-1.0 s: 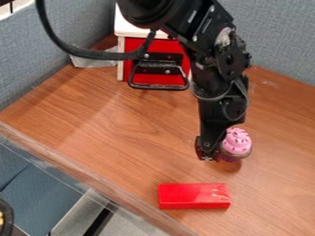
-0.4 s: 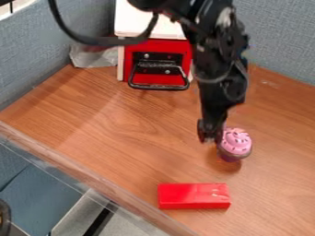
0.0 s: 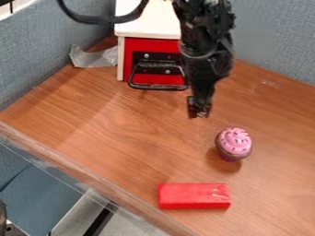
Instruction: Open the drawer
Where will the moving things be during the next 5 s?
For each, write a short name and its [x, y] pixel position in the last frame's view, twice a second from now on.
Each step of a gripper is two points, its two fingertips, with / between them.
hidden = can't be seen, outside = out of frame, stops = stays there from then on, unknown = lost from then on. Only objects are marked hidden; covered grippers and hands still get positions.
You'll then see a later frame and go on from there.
red drawer with black handle: [157, 63] [157, 63] [157, 63] [157, 63] [157, 63] [158, 66] [159, 70] [161, 75] [161, 78] [163, 82] [164, 88]
black robot gripper: [201, 116]/[197, 106] [183, 112]/[177, 103] [182, 98]/[176, 91] [178, 100]/[172, 92] [176, 103]/[172, 94] [176, 109]/[173, 99] [178, 119]/[175, 108] [181, 130]/[178, 118] [183, 137]/[180, 125] [185, 146]/[183, 133] [187, 159]/[184, 145]

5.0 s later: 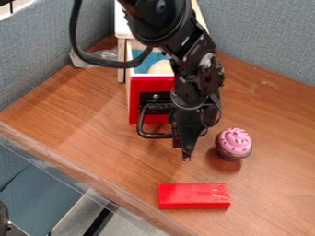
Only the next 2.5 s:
black robot gripper: [187, 159]/[184, 145] [187, 162]/[184, 147] [186, 166]/[184, 151] [186, 170]/[184, 156] [188, 172]/[188, 158] [188, 165]/[190, 152]

